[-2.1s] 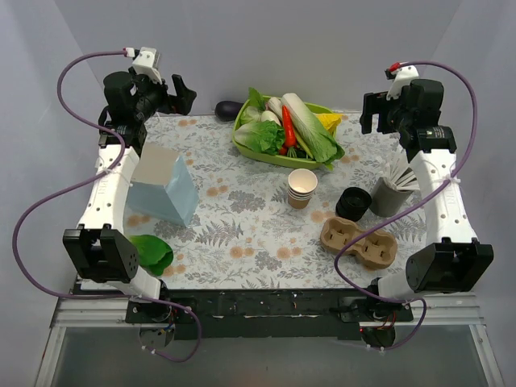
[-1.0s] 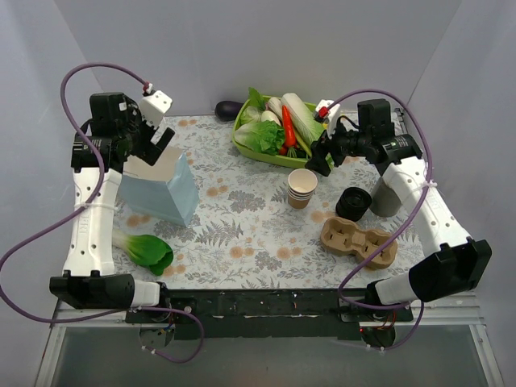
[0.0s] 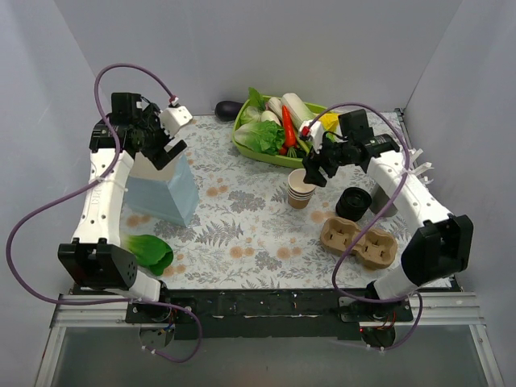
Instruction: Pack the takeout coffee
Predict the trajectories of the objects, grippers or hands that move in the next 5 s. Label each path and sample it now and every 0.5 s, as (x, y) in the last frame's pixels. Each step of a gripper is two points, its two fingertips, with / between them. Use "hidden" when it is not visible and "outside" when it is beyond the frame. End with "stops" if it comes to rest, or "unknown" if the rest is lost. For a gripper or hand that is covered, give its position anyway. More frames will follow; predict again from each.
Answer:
single brown paper cup: (302, 185) (300, 185) (300, 185) (300, 183) (301, 182) (301, 178) (291, 169) (274, 186) (260, 220) (260, 230) (260, 231)
robot's left gripper: (152, 134)/(171, 158) (135, 108)/(166, 133) (148, 103)/(179, 126) (150, 103)/(181, 126) (156, 106)/(185, 128) (181, 109)/(205, 126) (194, 109)/(215, 123) (200, 100)/(224, 115) (213, 94)/(239, 115) (217, 95)/(243, 117) (220, 106)/(245, 127)
robot's right gripper: (303, 181)/(312, 163) (307, 191)/(306, 176) (307, 195)/(305, 184) (307, 194)/(306, 189) (306, 191)/(306, 191) (304, 179)/(304, 179) (299, 166)/(299, 166) (272, 202)/(272, 202) (267, 223)/(267, 223) (264, 225)/(263, 222) (295, 207)/(298, 185)

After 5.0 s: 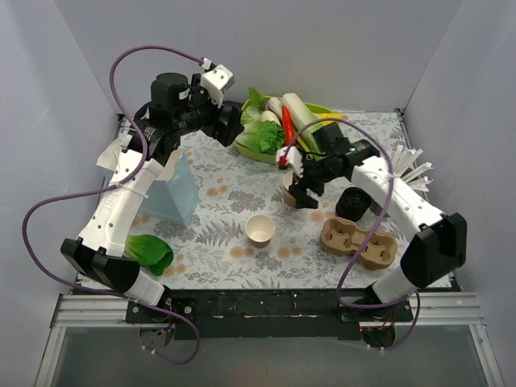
black cup lid: (356, 199) (356, 199) (356, 199) (356, 199) (356, 199) (356, 199) (356, 199) (356, 199) (356, 199) (355, 196) (345, 184)
robot's left gripper: (219, 106)/(245, 127) (225, 110)/(248, 132) (227, 112)/(250, 133) (227, 112)/(250, 134) (231, 127)/(250, 150) (232, 142)/(248, 169) (232, 142)/(249, 168) (232, 142)/(248, 168) (231, 143)/(248, 169) (231, 143)/(248, 169) (237, 146)/(250, 174)
robot's right gripper: (294, 208)/(296, 185) (343, 203)/(349, 191) (354, 211)/(359, 201) (358, 207)/(360, 204) (352, 190)/(352, 190) (346, 204)/(350, 196) (350, 208)/(355, 198) (352, 207)/(356, 200) (353, 208)/(355, 204) (355, 209)/(356, 208) (343, 192)/(344, 190)

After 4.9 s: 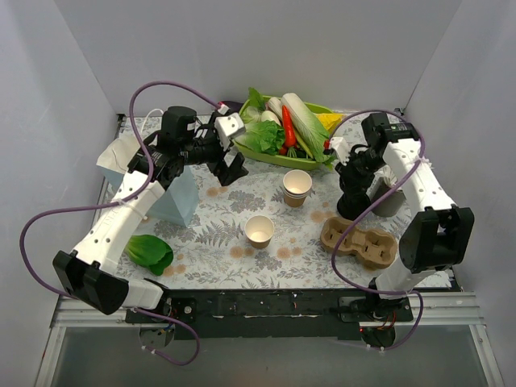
black cup lid: (353, 185) (295, 179) (292, 183) (288, 188) (283, 191) (273, 194) (254, 207) (255, 217) (256, 221) (255, 224) (252, 224)
robot's left gripper: (234, 145)/(249, 172) (270, 162)/(268, 199) (276, 174)/(265, 204) (277, 178)/(269, 196) (273, 182)/(268, 191) (261, 188)/(264, 197) (242, 210)/(247, 212) (245, 220)/(249, 221) (247, 223)/(252, 223) (246, 224)/(252, 223) (247, 226)/(255, 226)
robot's right gripper: (347, 195)/(348, 193) (297, 190)/(297, 189) (282, 196)/(282, 195) (279, 198)/(279, 197) (279, 197)/(279, 195) (292, 191)/(298, 170) (286, 202)/(295, 184) (278, 215)/(287, 199) (273, 219)/(284, 207) (269, 221)/(280, 212) (268, 221)/(278, 212)

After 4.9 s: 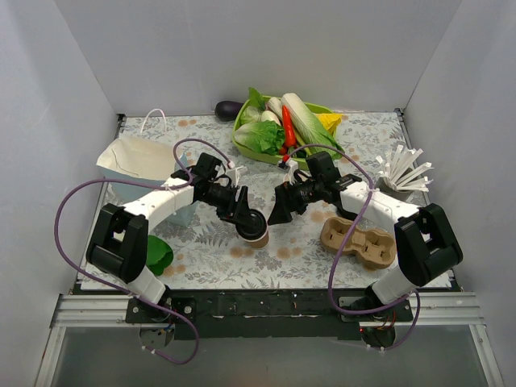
single brown paper cup: (255, 231) (258, 232) (259, 232) (259, 233) (260, 234) (261, 235) stops
black cup lid: (251, 224) (255, 225) (257, 225) (258, 227) (259, 229) (261, 231) stops
robot's left gripper: (246, 225)/(254, 225) (249, 218)/(257, 219) (247, 215)/(255, 217) (251, 218)/(259, 221) (250, 221)/(258, 223) (251, 224)/(258, 227) (251, 225)/(259, 228) (252, 225)/(259, 228) (252, 226)/(259, 228) (255, 227)/(261, 228) (256, 226)/(261, 227)
robot's right gripper: (268, 221)/(278, 212) (268, 221)/(278, 212) (267, 221)/(278, 212) (267, 221)/(278, 212) (267, 222)/(277, 213) (267, 222)/(277, 214) (266, 226)/(275, 217) (269, 234)/(275, 227) (270, 233)/(274, 229) (274, 231)/(277, 231) (275, 231)/(277, 231)

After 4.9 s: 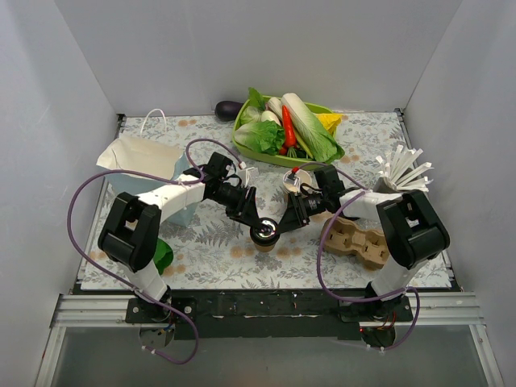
single brown paper cup: (264, 235) (265, 235) (265, 235) (267, 235) (267, 235) (269, 235) (272, 236) (277, 238) stops
black cup lid: (264, 231) (265, 231) (265, 231) (267, 232) (267, 232) (269, 232) (273, 233) (277, 235) stops
robot's left gripper: (256, 226)/(261, 227) (257, 227)/(262, 226) (258, 228)/(263, 227) (260, 228)/(266, 227) (259, 227)/(267, 229) (250, 222)/(263, 230) (245, 233)/(259, 239) (249, 222)/(263, 228) (252, 223)/(263, 228) (253, 225)/(264, 229) (254, 227)/(266, 231)
robot's right gripper: (275, 231)/(277, 231) (275, 230)/(277, 230) (276, 231)/(278, 231) (275, 232)/(279, 231) (273, 227)/(279, 225) (275, 227)/(281, 223) (276, 230)/(283, 226) (278, 235)/(285, 230) (283, 228)/(288, 225) (287, 230)/(292, 227) (289, 232)/(295, 228)

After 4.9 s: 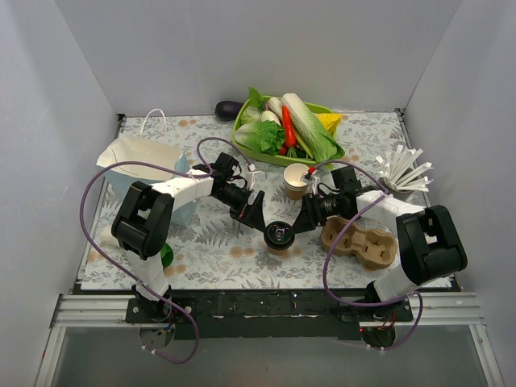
single brown paper cup: (278, 239) (280, 240) (280, 242) (280, 242) (280, 242) (280, 242) (280, 241) (274, 222) (252, 180) (234, 164) (222, 154)
black cup lid: (279, 235) (280, 237) (281, 238) (281, 238) (281, 238) (280, 239) (280, 237) (274, 218) (252, 176) (234, 160) (222, 149)
robot's left gripper: (254, 227)/(266, 231) (256, 230)/(268, 232) (257, 231)/(269, 232) (257, 230)/(269, 232) (259, 207)/(268, 222) (278, 224)/(277, 250) (281, 223)/(281, 249) (273, 204)/(277, 227) (231, 148)/(245, 162) (214, 143)/(230, 154) (214, 133)/(234, 145)
robot's right gripper: (289, 231)/(295, 228) (289, 235)/(295, 232) (290, 238)/(292, 238) (289, 238)/(292, 236) (289, 230)/(294, 221) (311, 194)/(321, 179) (319, 191)/(332, 178) (322, 183)/(336, 174) (324, 169)/(337, 163) (324, 168)/(337, 162) (328, 168)/(343, 160)

